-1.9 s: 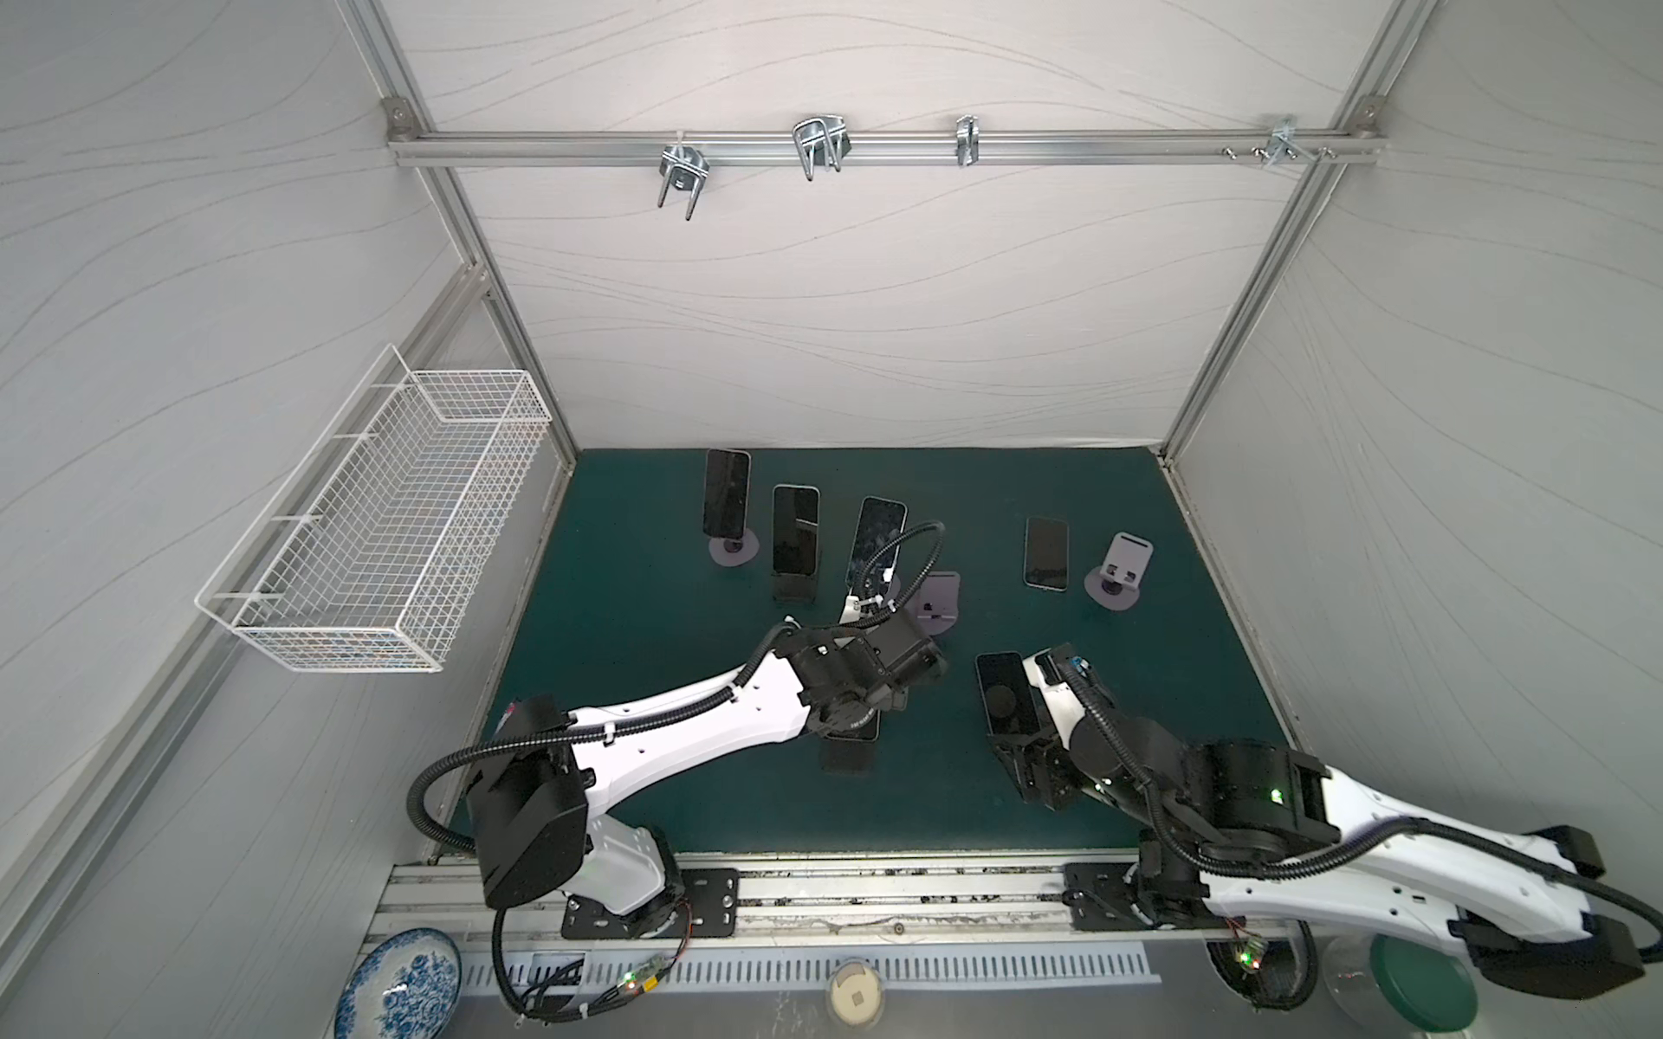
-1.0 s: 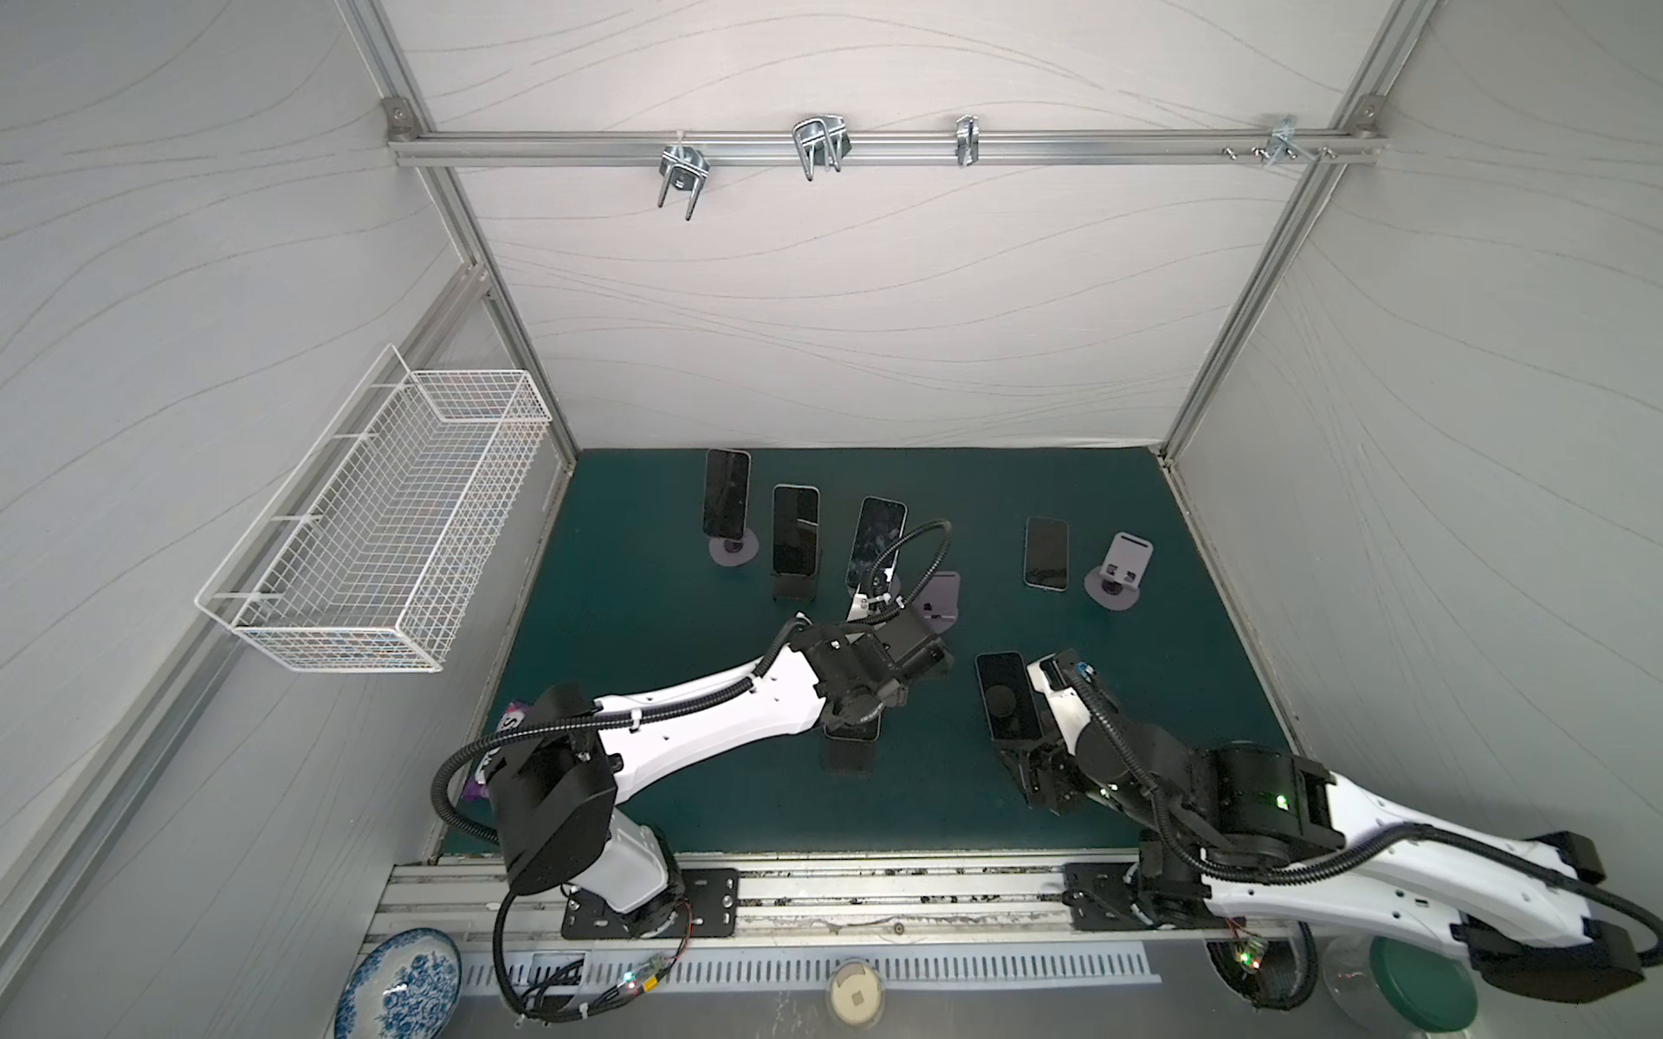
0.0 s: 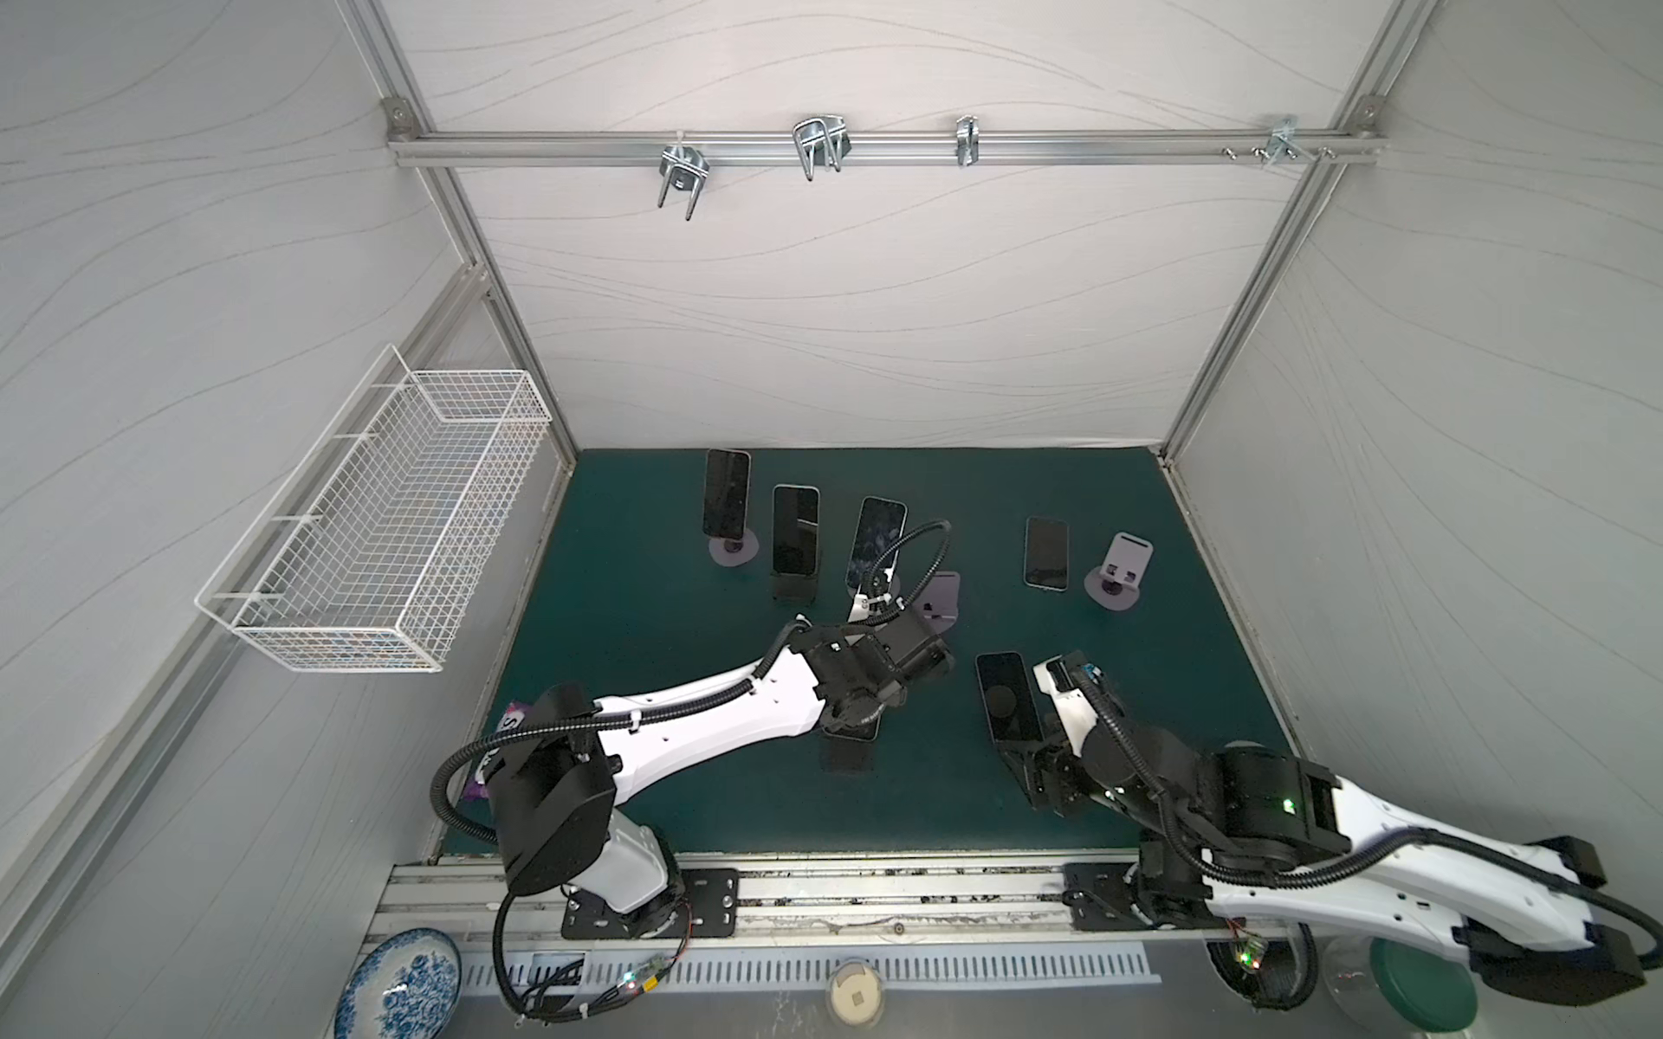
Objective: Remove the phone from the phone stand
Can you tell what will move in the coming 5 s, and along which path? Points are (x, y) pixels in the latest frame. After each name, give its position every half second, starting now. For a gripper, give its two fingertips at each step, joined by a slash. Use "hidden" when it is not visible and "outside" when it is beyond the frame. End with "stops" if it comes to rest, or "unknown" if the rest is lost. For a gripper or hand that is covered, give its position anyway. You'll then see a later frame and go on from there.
black phone with white rim: (850, 688) (848, 687) (845, 686) (840, 684) (821, 683) (786, 689) (755, 701) (742, 720) (739, 729) stops
left gripper: (824, 686)/(881, 694) (822, 684)/(878, 692) (820, 683)/(874, 691) (814, 681)/(869, 689) (795, 681)/(851, 686) (760, 686)/(816, 692) (729, 698)/(784, 703) (716, 715)/(773, 720) stops
right gripper: (1034, 805)/(1008, 758) (1034, 805)/(1008, 758) (1031, 805)/(1005, 758) (1017, 803)/(991, 756) (993, 796)/(969, 752) (971, 793)/(948, 749) (954, 792)/(930, 748) stops

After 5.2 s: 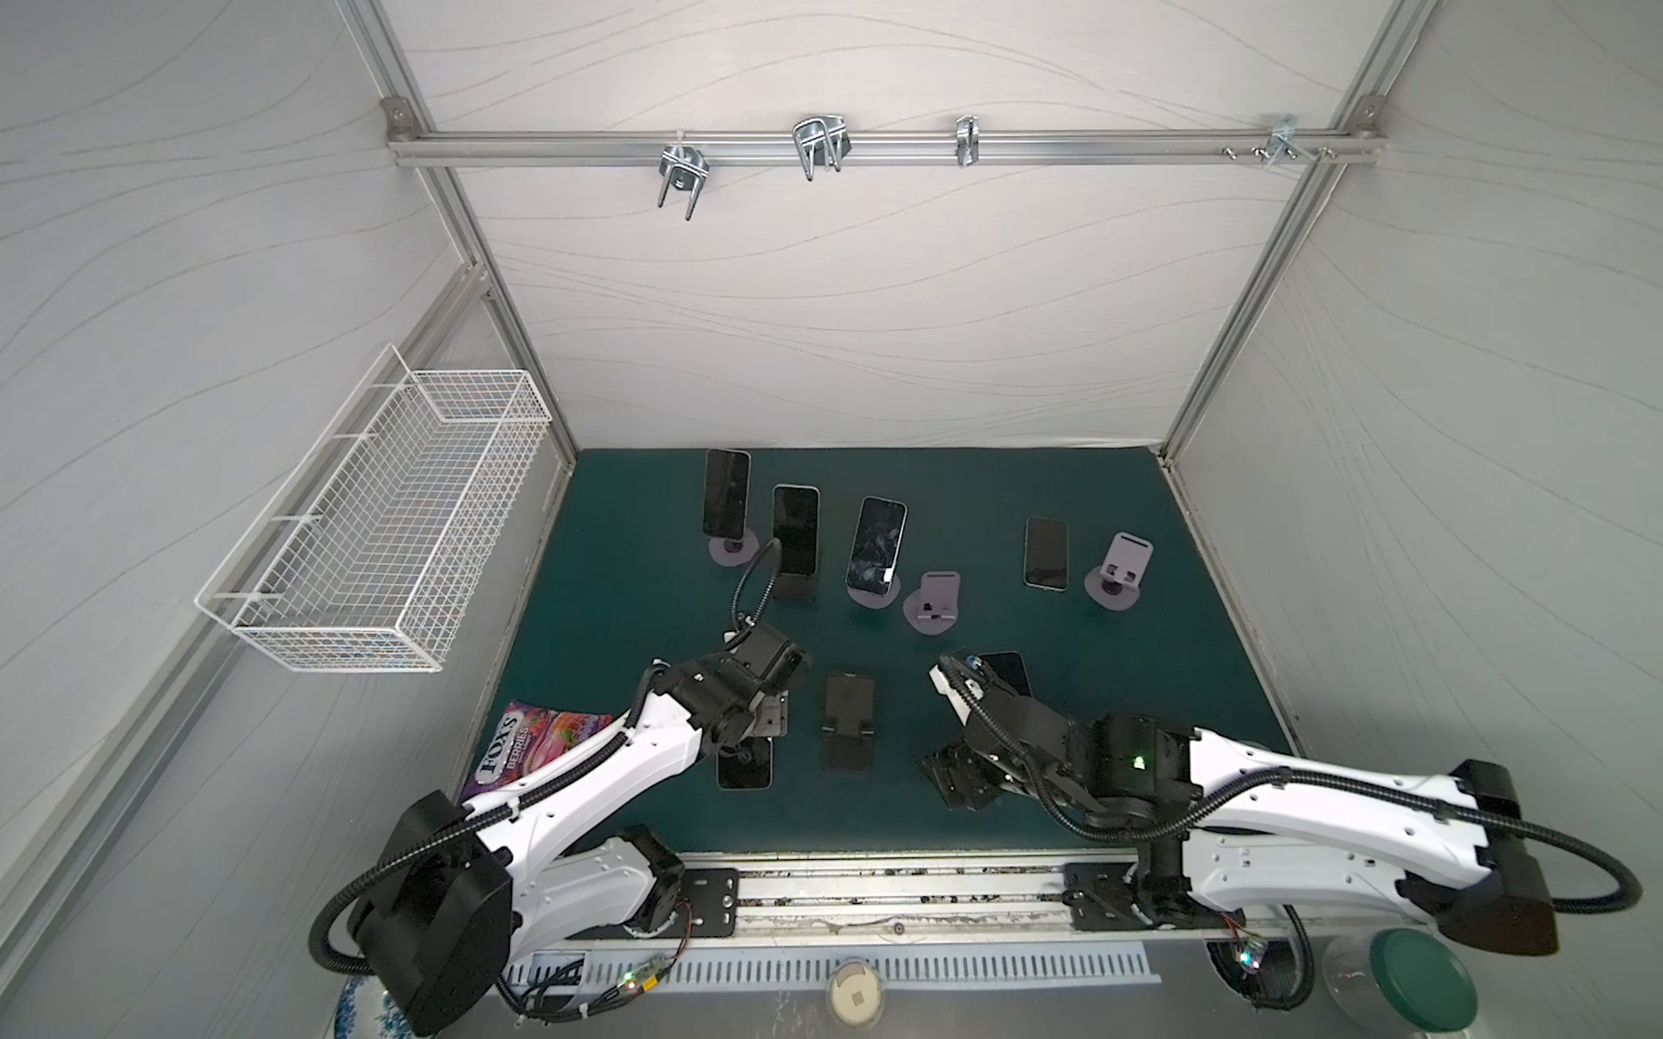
left gripper: (720, 727)/(777, 730) (725, 722)/(782, 725) (730, 722)/(787, 725) (728, 730)/(787, 732) (728, 730)/(790, 732) (724, 727)/(793, 730) (722, 727)/(795, 729) (723, 717)/(796, 720) (723, 698)/(795, 701) (712, 691)/(777, 696) (728, 699)/(787, 704)
right gripper: (946, 800)/(922, 758) (943, 805)/(917, 764) (943, 808)/(917, 766) (943, 808)/(917, 766) (943, 808)/(920, 766) (947, 808)/(922, 766) (950, 808)/(924, 766) (957, 803)/(932, 760) (971, 785)/(949, 740) (1000, 748)/(990, 696) (1013, 735)/(1006, 683)

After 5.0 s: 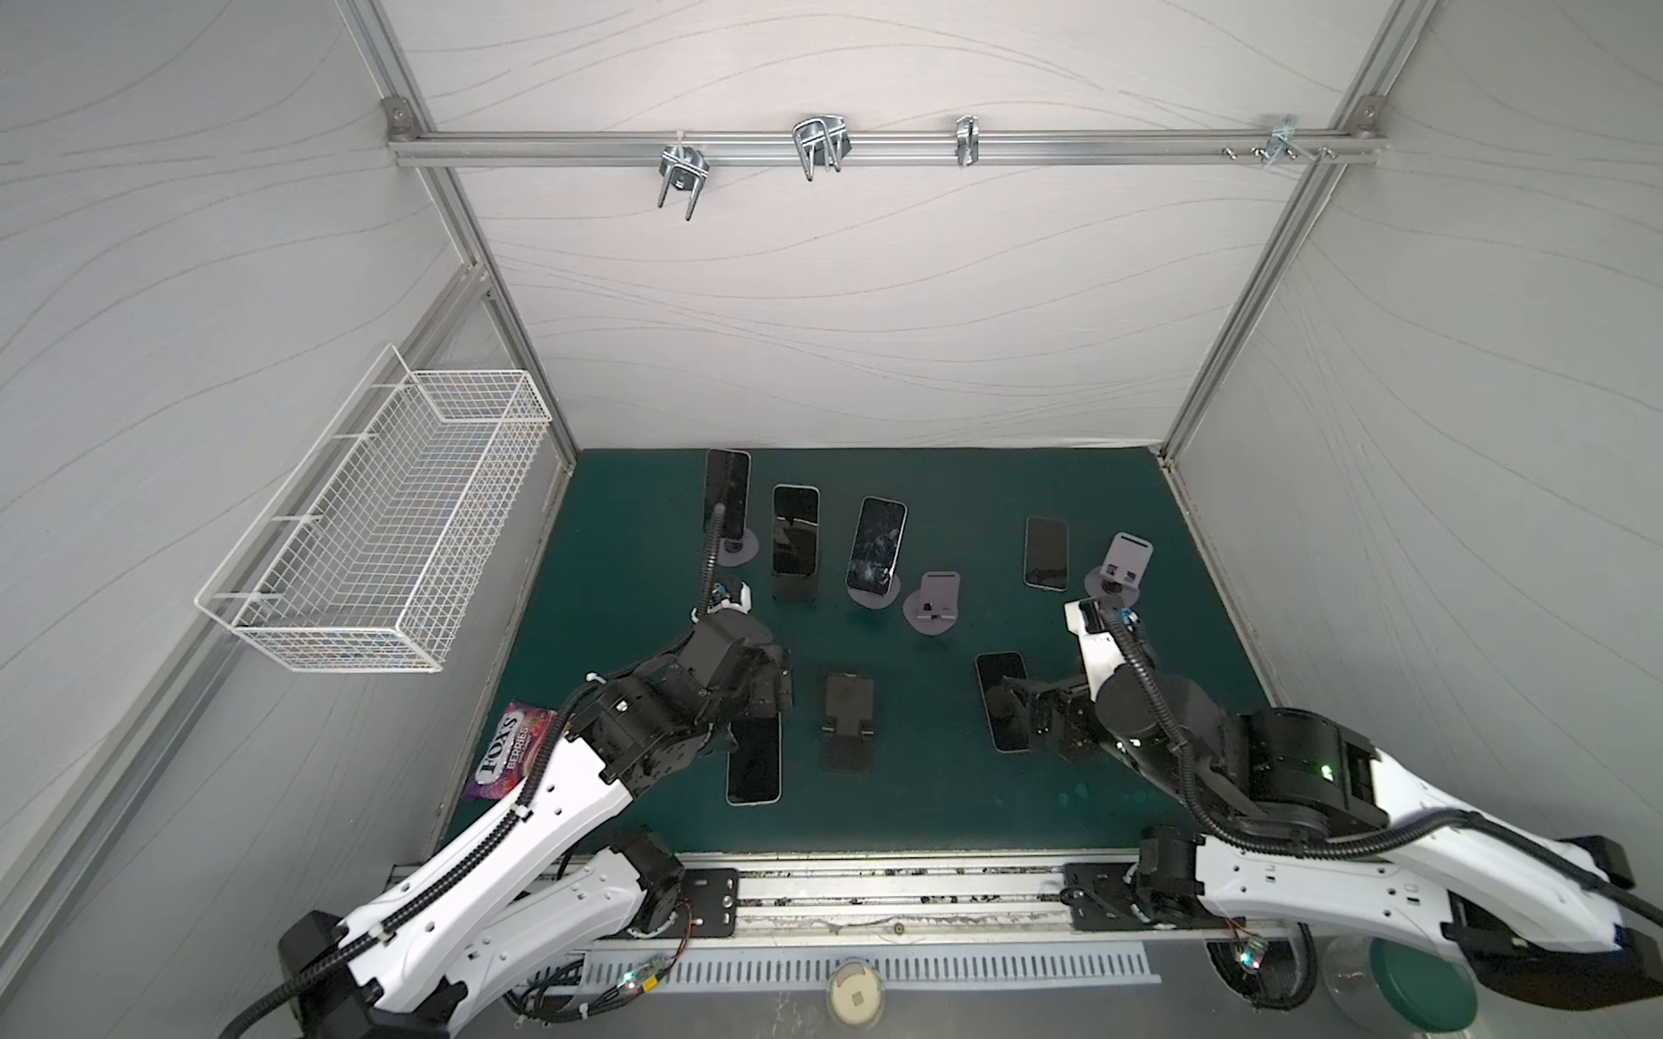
black phone stand: (847, 722) (847, 722) (847, 722) (847, 722) (847, 722) (847, 722) (849, 722) (849, 722) (847, 721) (839, 714) (794, 673)
left gripper: (728, 699)/(787, 704) (798, 719)/(837, 727) (815, 719)/(855, 728) (819, 722)/(861, 730) (821, 724)/(864, 732) (825, 725)/(869, 733) (829, 726)/(873, 736) (832, 726)/(875, 737) (833, 723)/(873, 733) (828, 714)/(864, 723) (781, 671)/(815, 670)
right gripper: (1013, 735)/(1006, 683) (988, 743)/(978, 693) (982, 733)/(974, 686) (967, 730)/(957, 686) (956, 728)/(946, 688) (951, 727)/(940, 688) (948, 726)/(937, 688) (946, 725)/(935, 688) (946, 725)/(935, 688) (944, 724)/(933, 687) (928, 715)/(917, 679)

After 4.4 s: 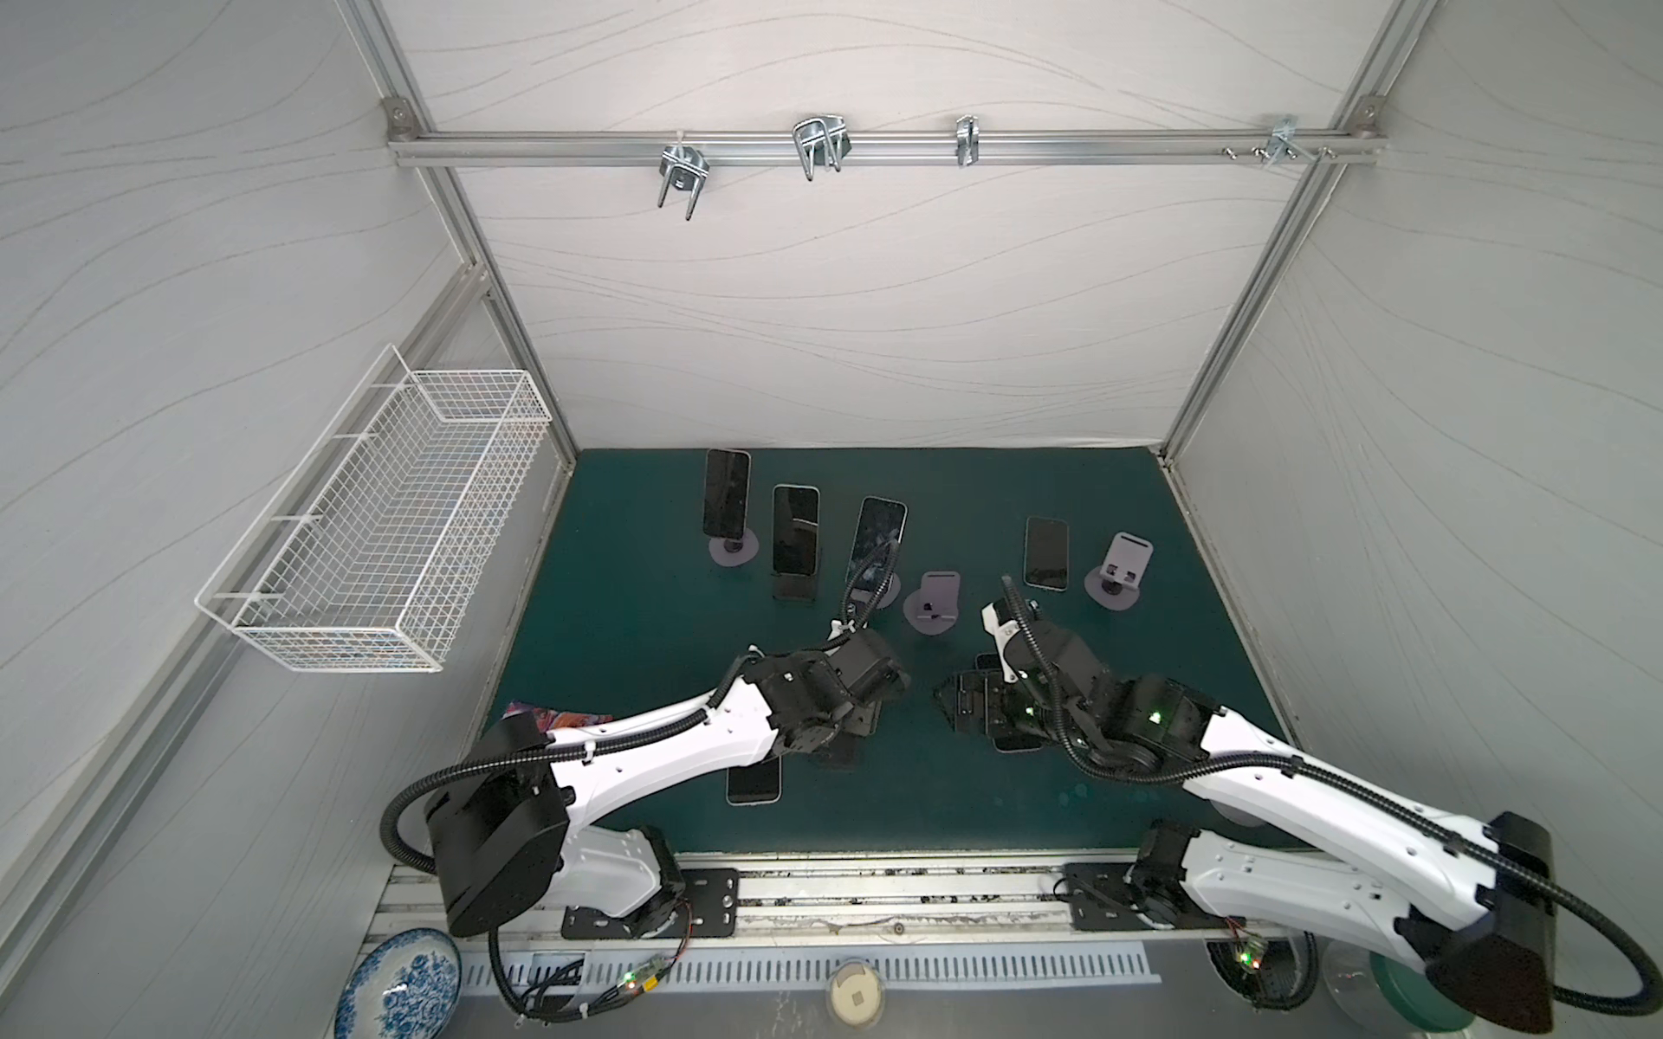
black phone stand: (844, 720) (799, 679) (754, 638) (709, 597) (673, 591) (665, 595) (663, 595) (663, 595) (663, 595) hidden hidden
left gripper: (834, 720)/(870, 730) (787, 677)/(821, 677) (741, 635)/(772, 624) (694, 592)/(722, 571) (658, 574)/(687, 555) (649, 571)/(679, 553) (646, 571)/(681, 549) (643, 568)/(681, 543) (637, 560)/(675, 536) (657, 579)/(689, 550) (695, 618)/(719, 578)
right gripper: (946, 725)/(935, 688) (930, 716)/(919, 680) (915, 707)/(903, 671) (899, 699)/(886, 662) (885, 698)/(872, 664) (881, 693)/(868, 659) (881, 691)/(868, 657) (881, 689)/(868, 655) (881, 691)/(868, 656) (874, 668)/(873, 638) (861, 626)/(880, 606)

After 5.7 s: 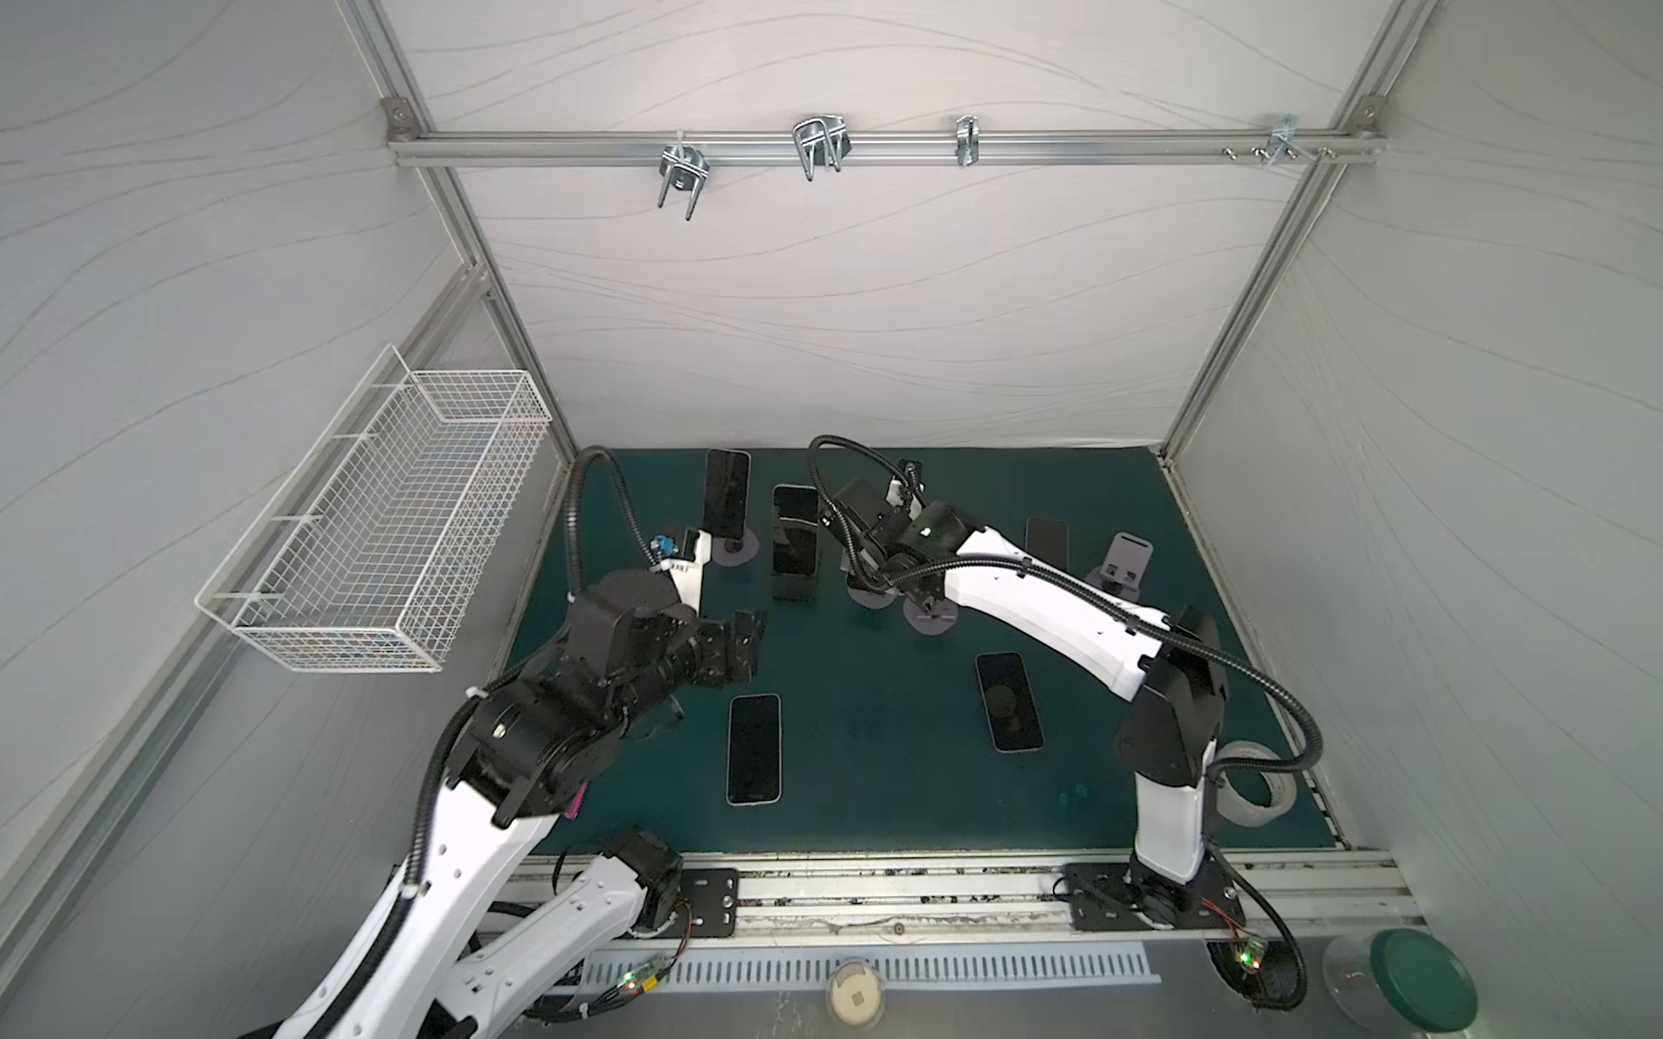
left gripper: (748, 673)/(761, 618) (729, 761)/(751, 697) (733, 783)/(762, 721) stops
right gripper: (844, 566)/(891, 561) (847, 552)/(900, 551) (847, 548)/(904, 551) (847, 545)/(904, 550) (847, 543)/(904, 548) (849, 541)/(903, 546) stops

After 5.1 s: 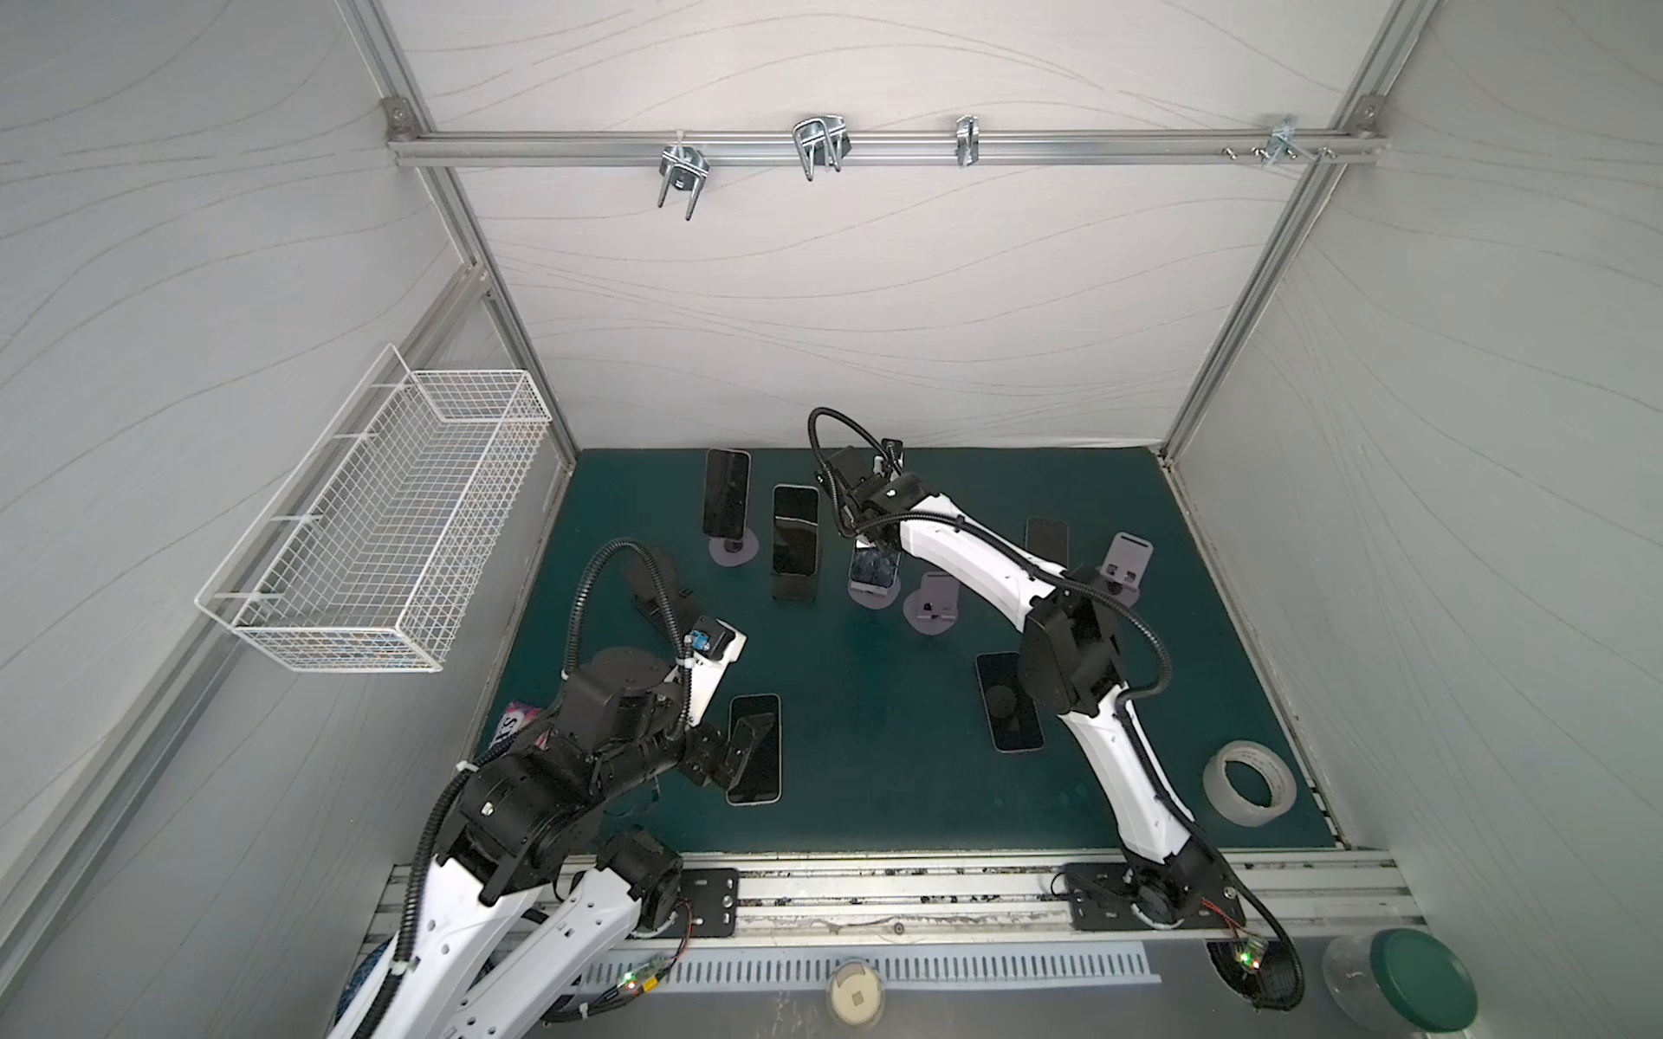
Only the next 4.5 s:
dark phone with light blue rim: (876, 538) (879, 530) (886, 536) (899, 565) (912, 594) (938, 642) (950, 679) (945, 694) (940, 701) (938, 707)
left gripper: (735, 787)/(766, 725) (734, 781)/(763, 718) (732, 776)/(761, 714) (731, 775)/(760, 713) (730, 774)/(759, 712) (730, 770)/(759, 708) (743, 752)/(767, 692) (756, 736)/(780, 674) stops
right gripper: (852, 530)/(902, 535) (854, 522)/(905, 527) (859, 528)/(912, 532) (870, 555)/(926, 558) (881, 582)/(940, 584) (906, 629)/(966, 629) (916, 666)/(978, 666) (913, 679)/(973, 679) (909, 686)/(968, 686) (907, 691)/(967, 691)

